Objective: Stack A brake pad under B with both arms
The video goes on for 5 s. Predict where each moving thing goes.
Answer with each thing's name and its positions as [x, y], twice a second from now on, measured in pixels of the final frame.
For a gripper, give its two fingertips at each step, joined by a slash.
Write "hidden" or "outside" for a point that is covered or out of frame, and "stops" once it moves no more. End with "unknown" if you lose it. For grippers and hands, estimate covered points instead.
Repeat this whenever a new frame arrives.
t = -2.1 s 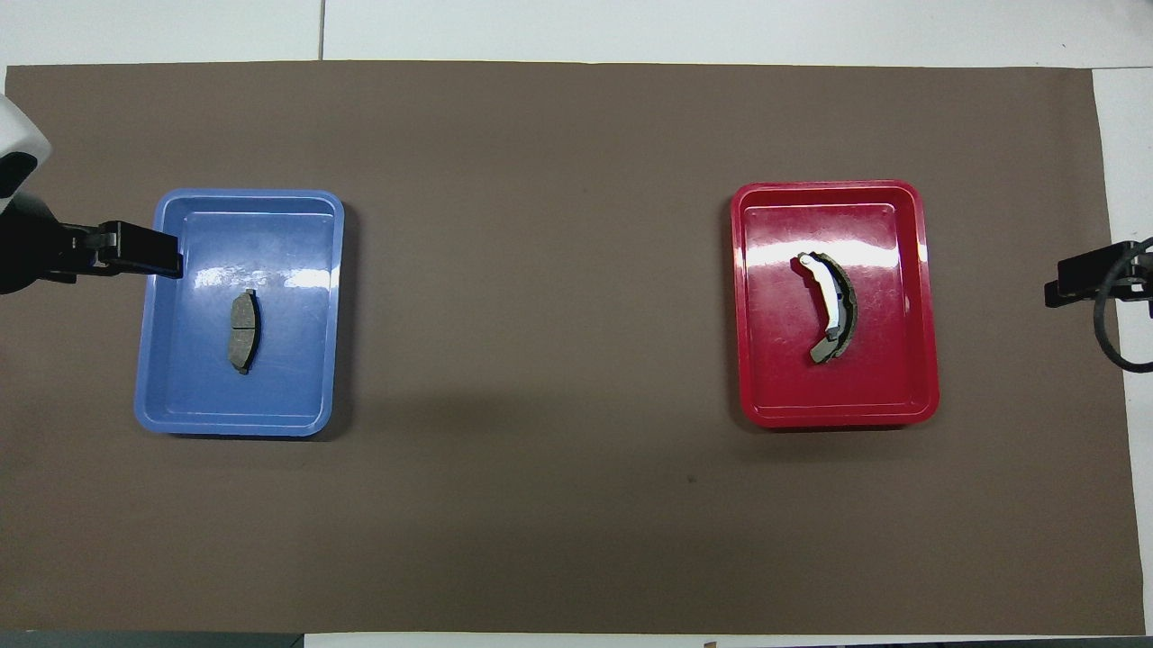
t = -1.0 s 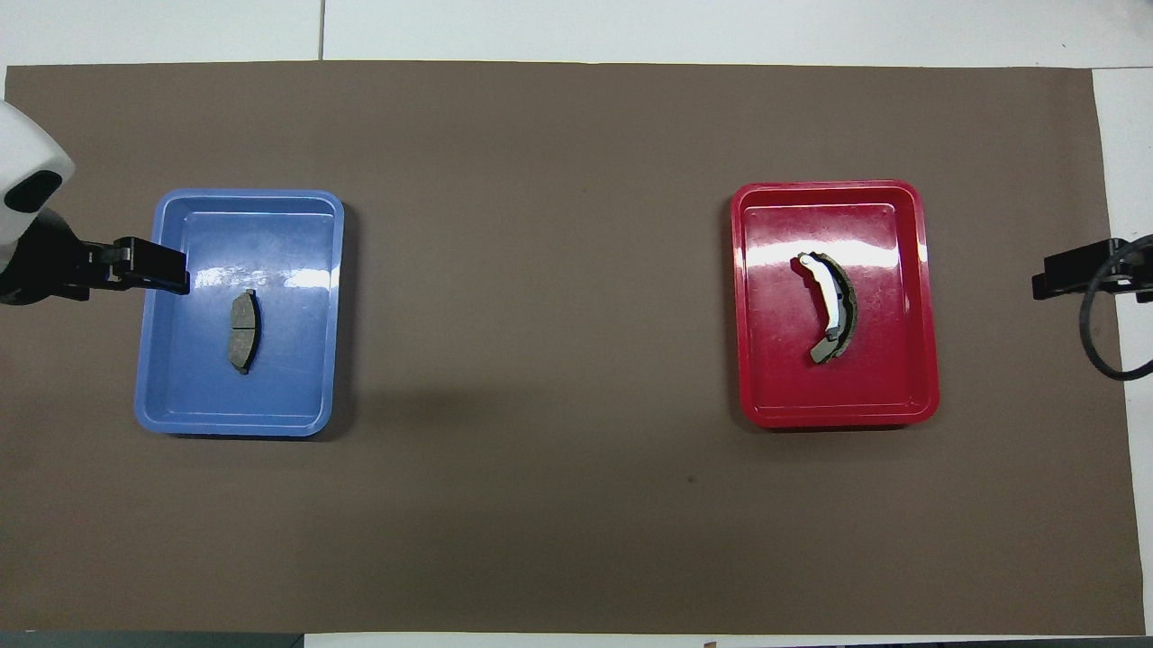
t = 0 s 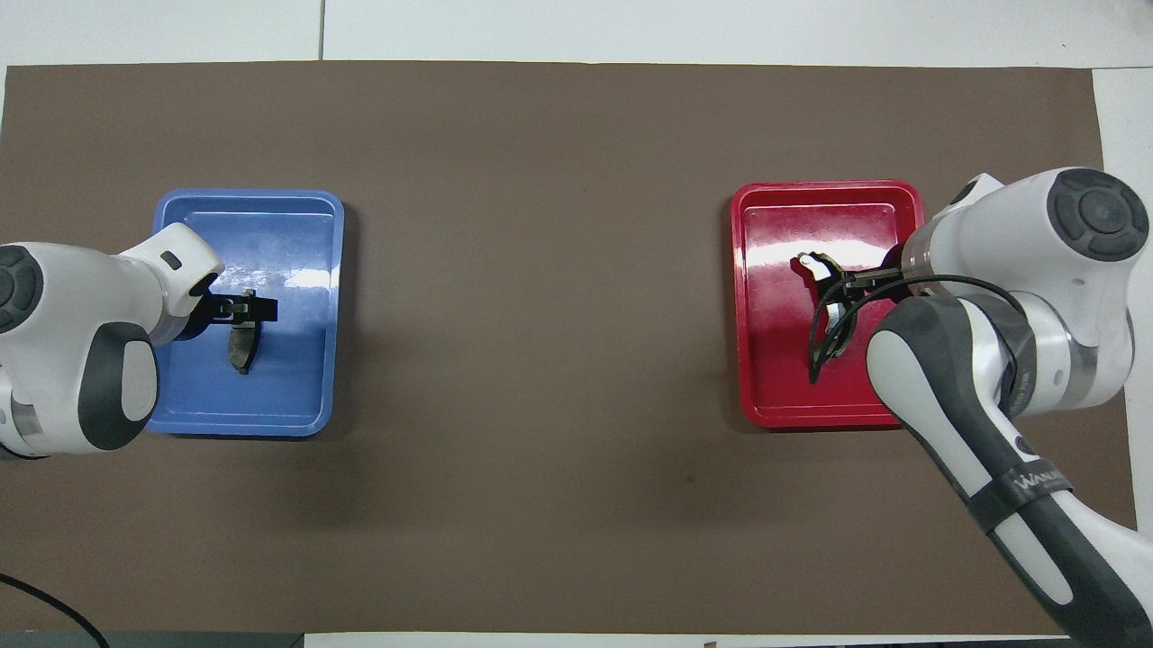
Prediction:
small grey brake pad: [243, 331] [243, 331] [243, 331] [235, 320] [258, 281] [387, 277] hidden hidden hidden hidden hidden
curved metal brake shoe: [831, 306] [831, 306] [831, 306] [831, 306] [830, 306] [829, 306] [835, 301] [872, 287] [910, 282] stops
robot's left gripper: [265, 310]/[199, 310] [278, 332]/[217, 333] [261, 335]/[231, 335] [247, 326]/[221, 326] [249, 269]/[220, 271] [446, 281]/[414, 287] [563, 339]/[532, 344] [630, 333]/[603, 335] [626, 322]/[601, 323] [602, 301]/[577, 301] [601, 299]/[573, 299]
robot's right gripper: [891, 291]/[825, 297] [864, 306]/[811, 312] [857, 308]/[810, 314] [854, 308]/[810, 315] [851, 309]/[814, 315] [846, 310]/[819, 314] [852, 307]/[825, 311] [892, 290]/[863, 294] [945, 284]/[914, 289] stops

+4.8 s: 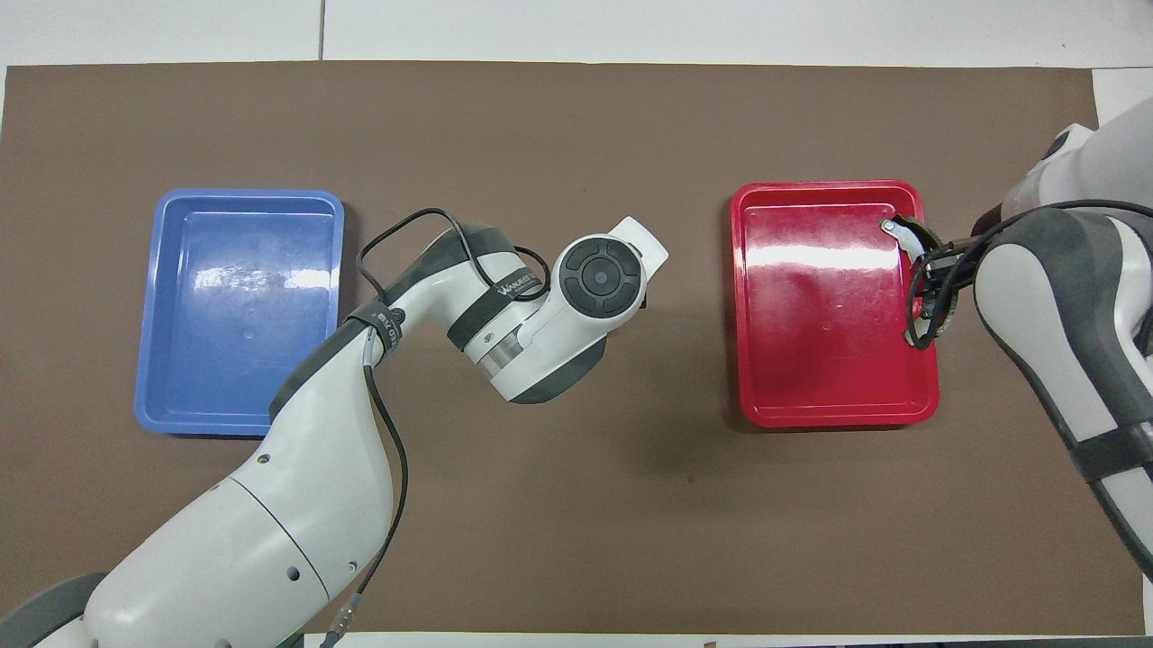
curved metal brake shoe: [921, 281] [914, 277] [855, 259] [785, 257] [656, 257] [594, 266] [587, 272] [584, 279] [584, 286] stops
robot's left gripper: [600, 298]/[575, 299] [610, 297]/[563, 299] [590, 264]/[522, 270] [461, 238]/[375, 242] [200, 222]/[107, 223] [163, 221]/[66, 224] [147, 227]/[46, 230] [151, 230]/[51, 233] [155, 234]/[55, 237] [162, 239]/[63, 242] [166, 242]/[67, 245]
robot's right gripper: [948, 283]/[917, 288] [941, 276]/[909, 282] [880, 263]/[847, 266] [805, 265]/[772, 267] [680, 265]/[648, 268] [618, 268]/[588, 273] [612, 274]/[584, 278] [606, 282]/[578, 285] [606, 289]/[579, 292] stops

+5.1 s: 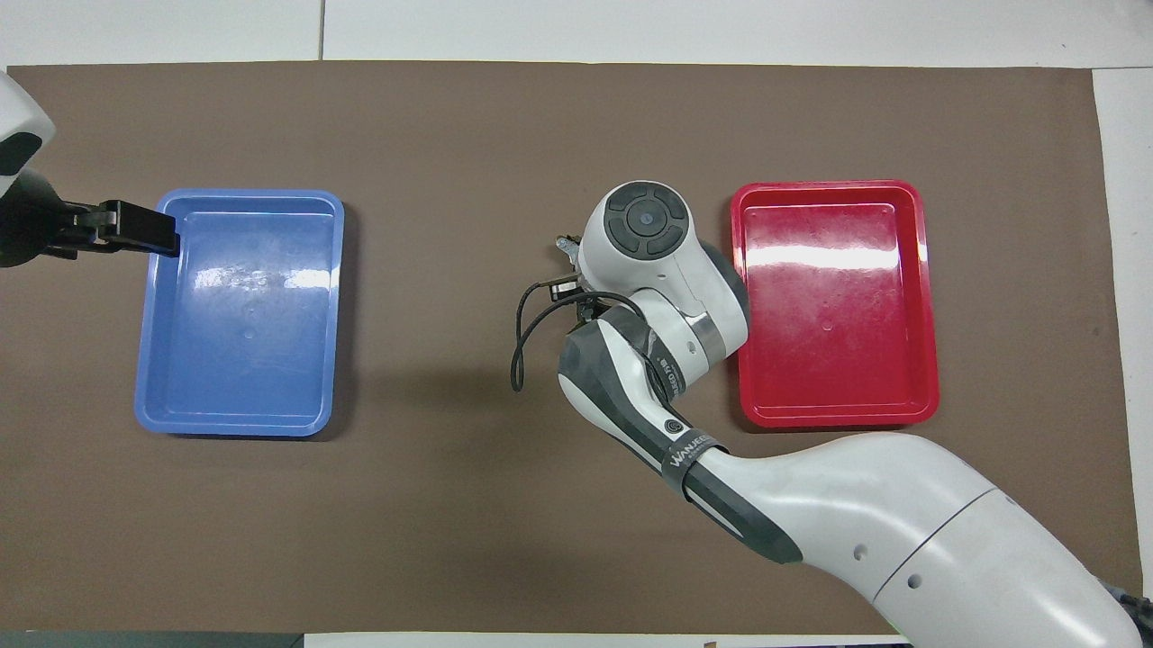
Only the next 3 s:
robot's left gripper: [167, 243]/[68, 246] [170, 245]/[72, 248] [171, 246]/[74, 249] [171, 246]/[74, 249] [171, 247]/[74, 249] [171, 255]/[74, 258] [156, 262]/[58, 267]
robot's right gripper: [610, 292]/[583, 297] [612, 298]/[585, 303] [629, 287]/[567, 299] [757, 258]/[679, 262] [992, 276]/[902, 273] [1145, 312]/[1047, 303] outside/[1067, 306]

